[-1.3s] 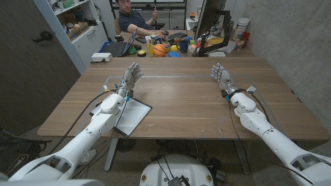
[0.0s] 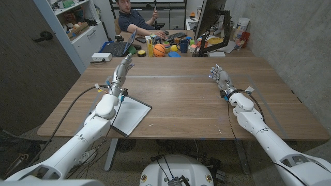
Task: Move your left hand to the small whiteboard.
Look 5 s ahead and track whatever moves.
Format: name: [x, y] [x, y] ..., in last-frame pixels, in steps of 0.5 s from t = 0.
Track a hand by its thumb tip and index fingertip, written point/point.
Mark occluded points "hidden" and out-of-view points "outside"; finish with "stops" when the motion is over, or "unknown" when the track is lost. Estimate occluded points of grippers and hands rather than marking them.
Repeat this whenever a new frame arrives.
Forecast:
left robot hand: [130, 57]/[131, 53] [128, 55]/[128, 49] [127, 54]/[126, 47] [128, 57]/[125, 47] [128, 61]/[126, 51] [128, 68]/[125, 55] [128, 76]/[120, 59] [128, 82]/[117, 64] [129, 86]/[116, 69] [129, 90]/[116, 76] [129, 94]/[118, 82]

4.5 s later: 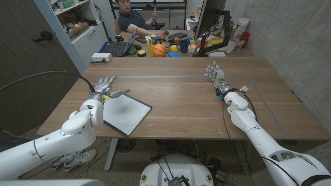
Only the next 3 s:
left robot hand: [129, 90]/[116, 76] [129, 94]/[118, 82] [128, 98]/[118, 86] [128, 99]/[118, 88] [126, 101]/[118, 89] stops

